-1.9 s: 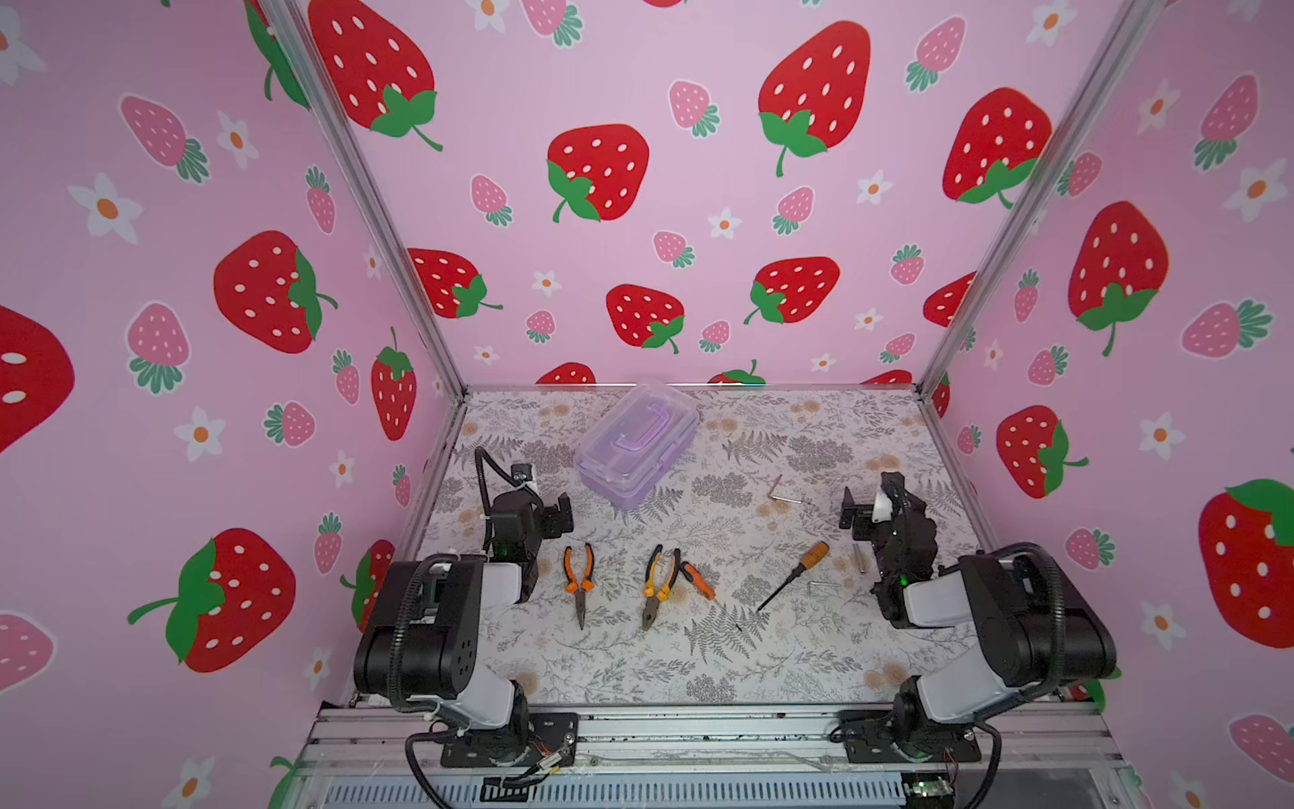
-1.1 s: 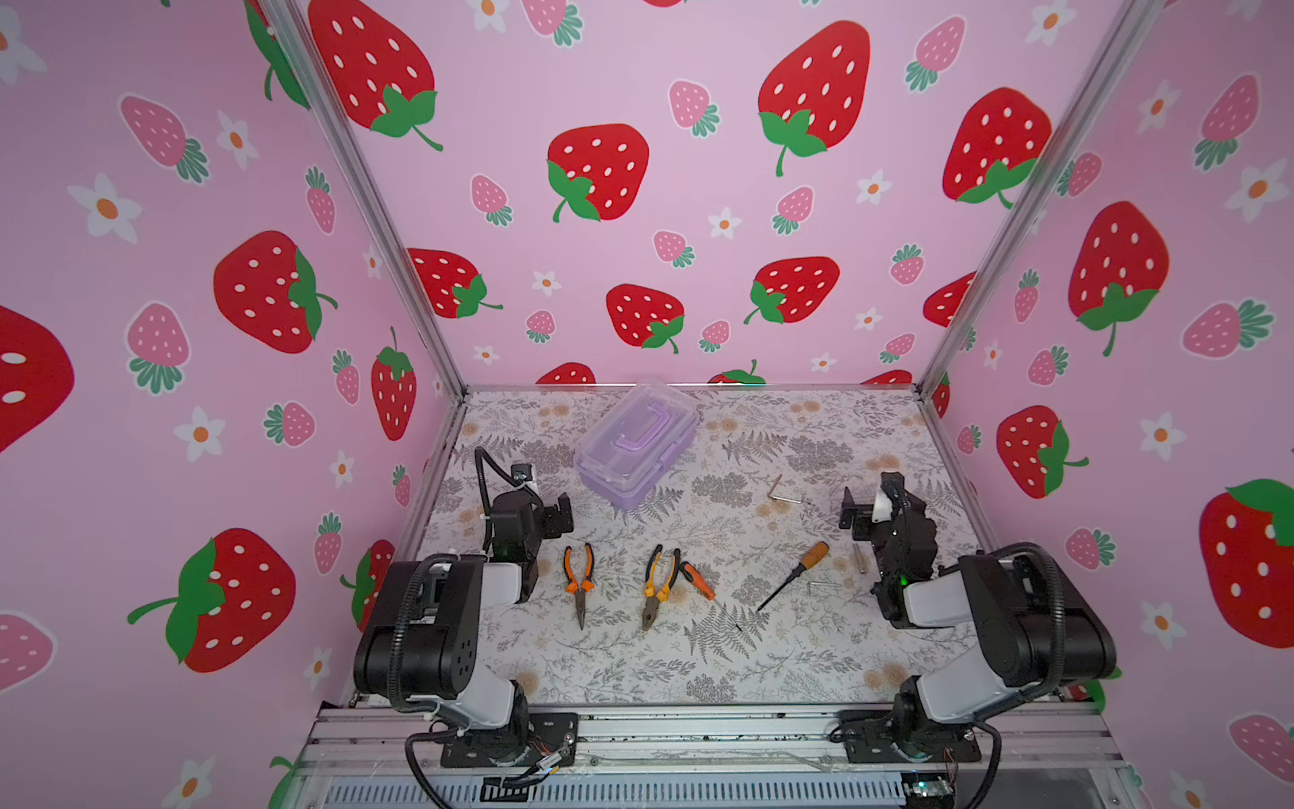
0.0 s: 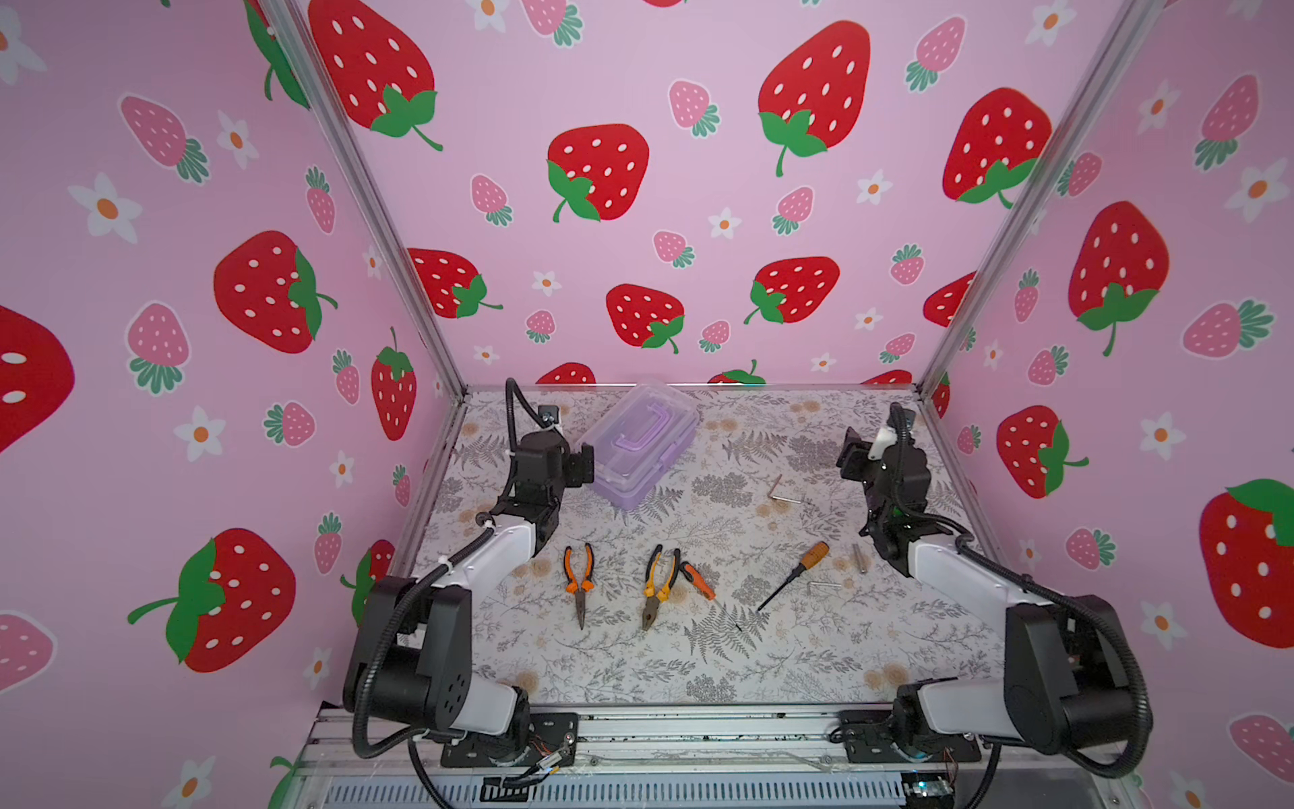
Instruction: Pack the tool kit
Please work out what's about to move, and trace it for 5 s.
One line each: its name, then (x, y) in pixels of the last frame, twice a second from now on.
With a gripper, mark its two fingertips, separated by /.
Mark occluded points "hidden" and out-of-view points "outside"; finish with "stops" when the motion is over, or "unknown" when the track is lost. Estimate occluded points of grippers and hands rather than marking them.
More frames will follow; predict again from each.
robot's left gripper: (532, 446)/(581, 447) (509, 407)/(550, 391) (546, 401)/(586, 385) (588, 429)/(628, 420) (603, 429)/(644, 424) (620, 436)/(655, 433) stops
robot's right gripper: (849, 429)/(881, 437) (779, 434)/(784, 435) (740, 442)/(753, 444) (720, 477)/(745, 488) (718, 482)/(742, 495) (709, 477)/(729, 489) (713, 453)/(729, 466) (703, 457)/(714, 469) (701, 453)/(707, 466) (699, 445)/(702, 458) (695, 441)/(699, 455)

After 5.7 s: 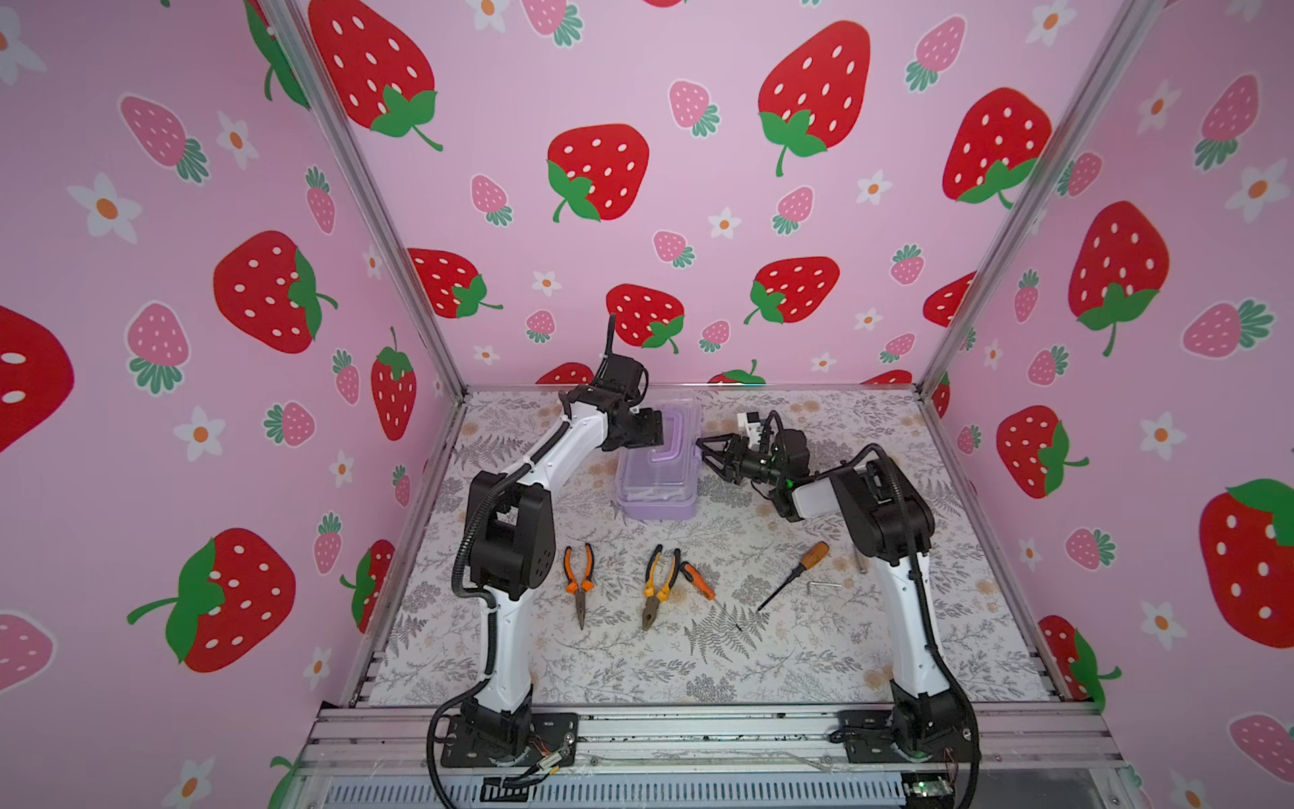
robot's left gripper: (629, 441)/(662, 436) (627, 441)/(662, 439) (630, 443)/(664, 442) (630, 445)/(664, 446) (630, 447)/(664, 444) (619, 449)/(649, 436) (621, 447)/(652, 431) (593, 441)/(638, 429) (617, 430)/(667, 430) (635, 443)/(684, 455) (629, 449)/(671, 463)
robot's right gripper: (695, 443)/(697, 455) (698, 442)/(706, 453) (718, 437)/(730, 446) (712, 459)/(717, 462) (711, 462)/(716, 466) (712, 449)/(717, 452) (687, 452)/(691, 455) (679, 455)/(683, 457) (670, 442)/(674, 445) stops

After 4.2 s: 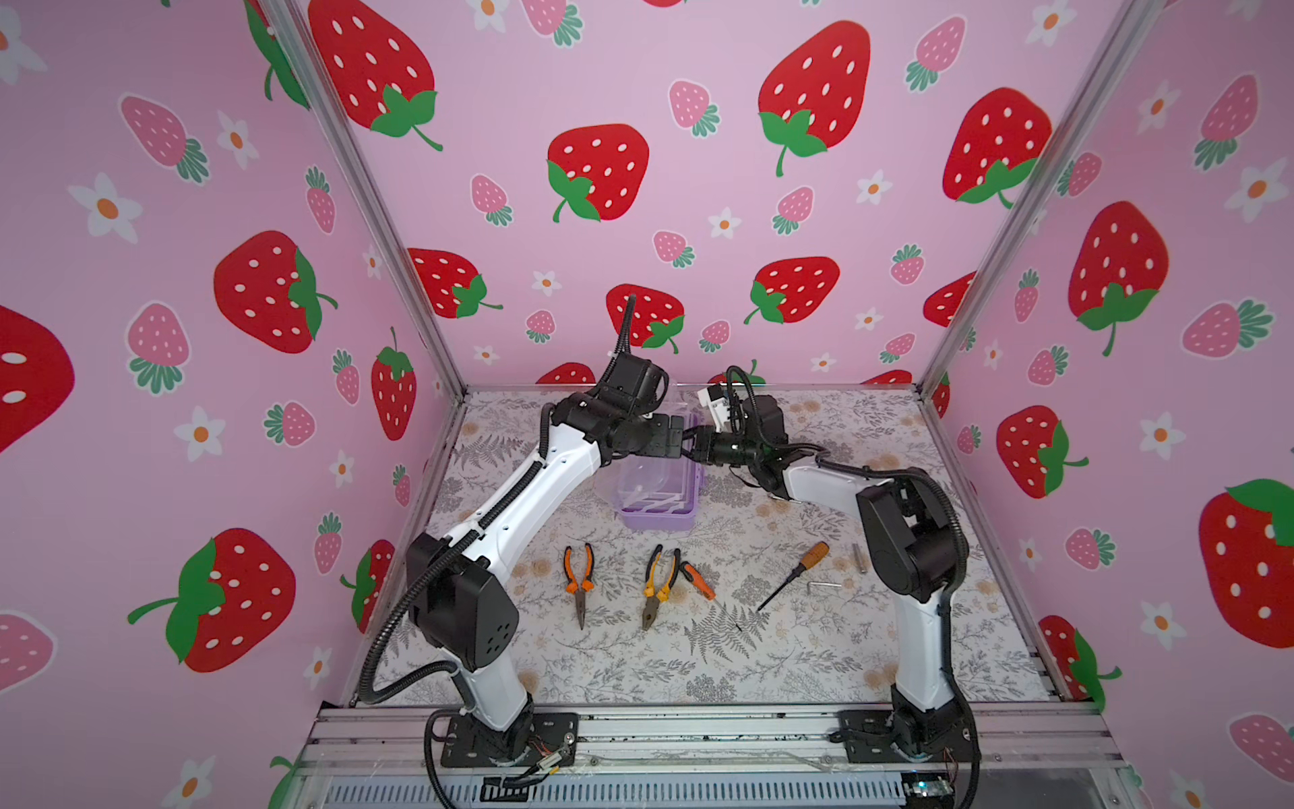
robot's left gripper: (627, 434)/(677, 439) (630, 448)/(679, 463) (627, 446)/(662, 456) (598, 440)/(630, 440) (590, 443)/(618, 438) (578, 456)/(605, 445) (580, 476)/(606, 460) (573, 486)/(605, 464) (566, 505)/(600, 479) (555, 512)/(591, 485) (550, 529)/(586, 503)
robot's right gripper: (664, 442)/(667, 444) (663, 443)/(666, 445) (663, 441)/(666, 444) (692, 438)/(698, 440) (706, 455)/(717, 457) (711, 463)/(723, 464) stops

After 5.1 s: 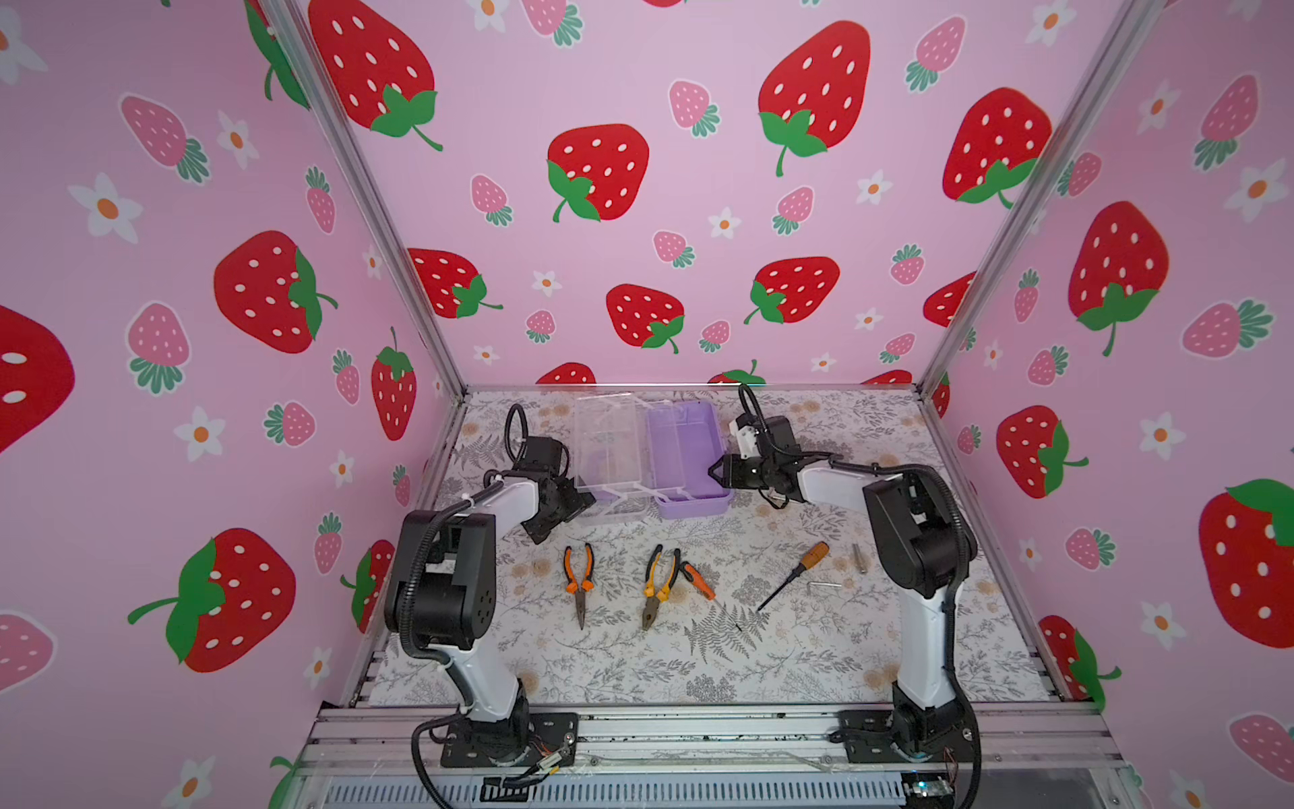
yellow-handled combination pliers: (657, 585) (657, 585) (657, 585) (657, 585) (657, 585) hidden hidden hidden hidden (645, 560) (642, 548)
robot's left gripper: (550, 529)/(586, 503) (531, 522)/(569, 494) (506, 531)/(547, 500) (554, 549)/(593, 535) (607, 588)/(652, 589) (625, 604)/(664, 605) (647, 601)/(658, 601) (640, 603)/(652, 603) (640, 593)/(651, 593) (636, 590)/(648, 590) (629, 566)/(663, 566)
robot's right gripper: (707, 471)/(720, 474) (707, 471)/(719, 474) (710, 453)/(726, 455) (718, 475)/(737, 472) (722, 554)/(739, 549) (718, 544)/(735, 540) (715, 544)/(733, 540) (692, 551)/(713, 546) (654, 552)/(668, 550) (644, 553)/(649, 553) (636, 541)/(639, 541)

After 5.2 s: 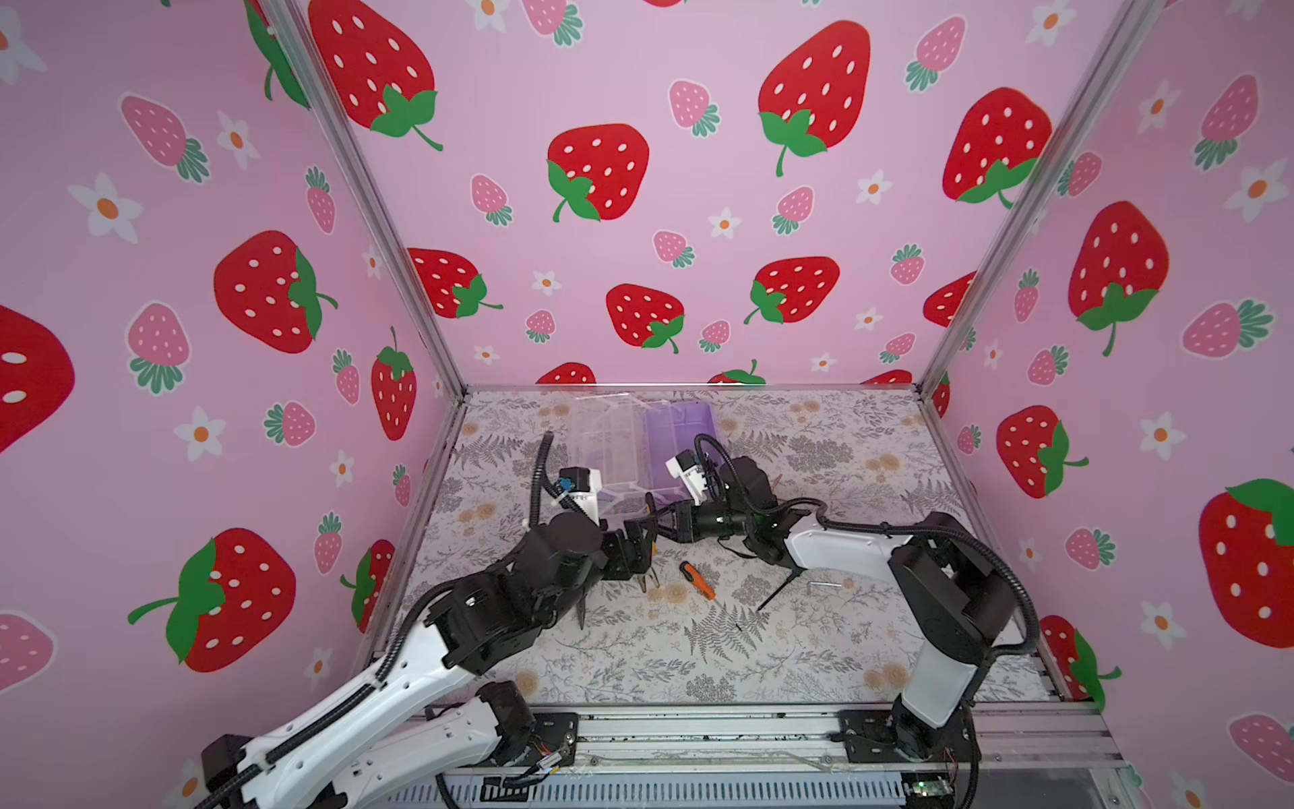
yellow-handled combination pliers: (641, 542) (700, 462) (708, 451) (671, 455) stops
robot's left gripper: (608, 523)/(653, 520) (524, 529)/(577, 520) (525, 534)/(581, 525) (519, 538)/(576, 528) (515, 540)/(572, 529) (516, 541)/(573, 529) (519, 541)/(576, 530) (552, 537)/(572, 534) (553, 593)/(585, 587) (563, 619)/(591, 606) (586, 603)/(592, 600)
robot's right gripper: (644, 522)/(647, 522) (723, 439)/(727, 441) (718, 432)/(723, 435) (677, 441)/(683, 443) (667, 438)/(674, 440) (664, 435)/(679, 440) (657, 414)/(667, 417) (710, 442)/(718, 442) (735, 494)/(747, 492) (728, 495)/(742, 493) (722, 502)/(735, 501)

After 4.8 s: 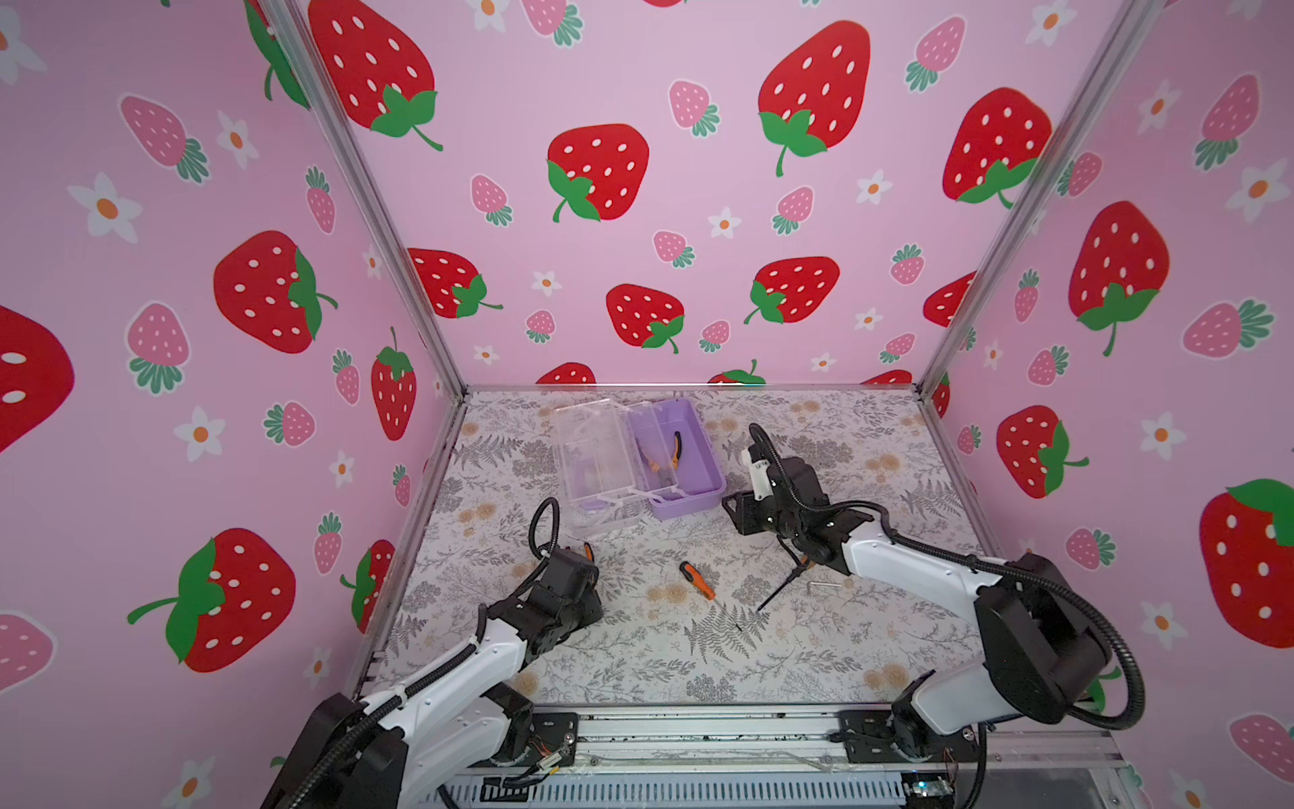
orange-handled long-nose pliers: (578, 580) (587, 573) (620, 558) (646, 527) (669, 484) (691, 441) (698, 430) (693, 449) (688, 449) (670, 458) (659, 463)
robot's left gripper: (579, 607)/(594, 600) (588, 607)/(596, 605) (625, 577)/(633, 577) (626, 579)/(634, 579) (624, 552)/(653, 554) (575, 507)/(624, 506) (549, 524)/(600, 521) (551, 532)/(601, 527) stops
robot's right gripper: (723, 501)/(737, 500) (705, 508)/(719, 506) (649, 548)/(667, 545) (636, 540)/(644, 539) (633, 519)/(636, 519) (692, 434)/(696, 435) (698, 418)/(704, 418) (688, 431)/(694, 430) (678, 431)/(684, 429) (650, 446)/(655, 445) (647, 452)/(661, 450)

